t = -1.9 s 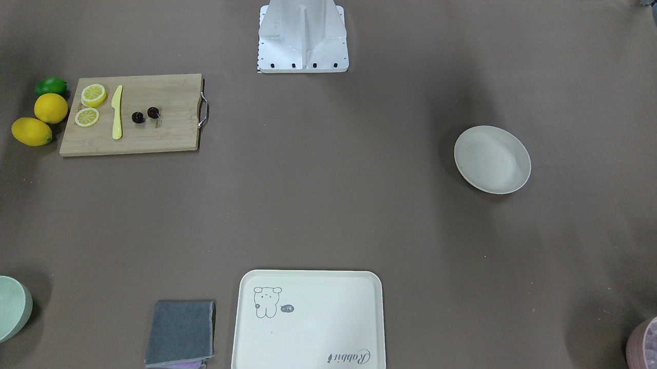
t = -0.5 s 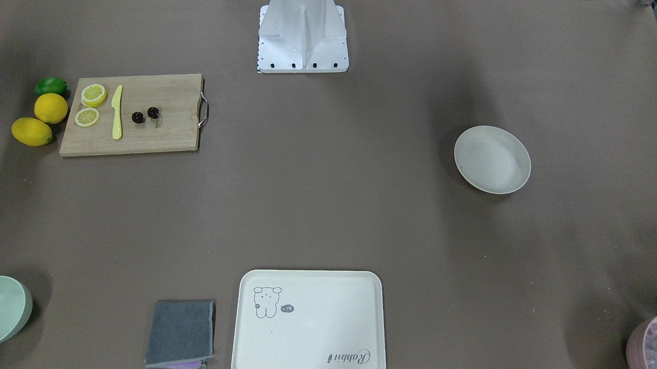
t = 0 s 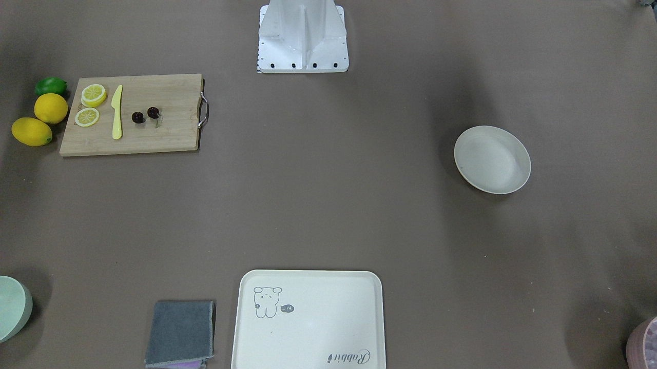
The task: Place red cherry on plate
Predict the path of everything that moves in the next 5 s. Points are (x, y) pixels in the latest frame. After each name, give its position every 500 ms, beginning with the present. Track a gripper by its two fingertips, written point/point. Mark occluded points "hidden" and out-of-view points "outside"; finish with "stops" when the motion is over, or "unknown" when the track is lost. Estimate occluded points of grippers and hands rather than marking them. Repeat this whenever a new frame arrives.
robot's left gripper: outside outside outside outside outside outside outside outside/(647, 139) (623, 164)/(587, 152) (559, 174)/(529, 165) (546, 174)/(518, 166)

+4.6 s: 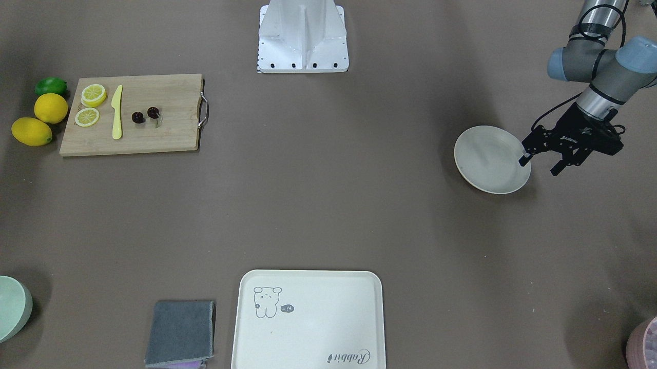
round cream plate: (492, 160) (489, 158) (487, 155) (487, 153) (481, 154) (420, 161) (360, 168) (335, 164) (311, 161) stops
robot's left gripper: (551, 174)/(522, 165) (544, 174)/(519, 167) (530, 171)/(523, 169) (517, 160)/(516, 159) (523, 164)/(522, 164) (484, 182)/(483, 182) (400, 168)/(399, 168) (350, 149)/(348, 149) (343, 155)/(342, 155) (352, 160)/(340, 160) (378, 167)/(346, 165)
robot's right gripper: outside outside outside outside outside outside outside outside (1, 121)/outside (50, 113)/(7, 124) (107, 122)/(65, 132)

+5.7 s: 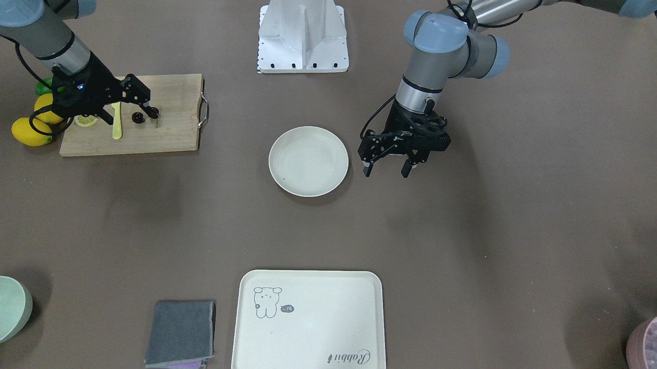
pair of dark red cherries: (146, 116) (146, 116) (145, 116) (143, 116) (142, 115) (141, 113) (142, 112) (206, 126) (266, 139) (289, 143) (305, 148)
robot's left gripper: (402, 176)/(367, 174) (405, 178)/(370, 176) (407, 178)/(372, 177) (408, 179)/(373, 178) (410, 180)/(375, 180) (410, 181)/(374, 180) (419, 187)/(384, 187) (460, 206)/(421, 205) (470, 210)/(430, 209) (476, 212)/(437, 212) (497, 215)/(457, 216)
robot's right gripper: (149, 113)/(113, 122) (164, 108)/(131, 117) (164, 109)/(141, 116) (165, 111)/(142, 117) (164, 112)/(145, 118) (158, 114)/(149, 117) (153, 110)/(144, 113) (209, 124)/(199, 127) (280, 138)/(270, 141) (304, 143)/(295, 146) (315, 145)/(306, 148)

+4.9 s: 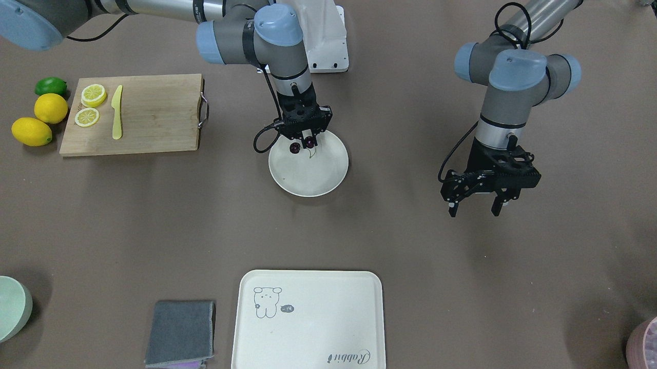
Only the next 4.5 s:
robot's left gripper: (492, 214)/(453, 215) (529, 219)/(488, 220) (609, 198)/(566, 195) outside outside outside outside stops
robot's right gripper: (314, 146)/(304, 148) (325, 136)/(294, 143) (268, 124)/(227, 129) (127, 141)/(79, 145) outside outside outside stops

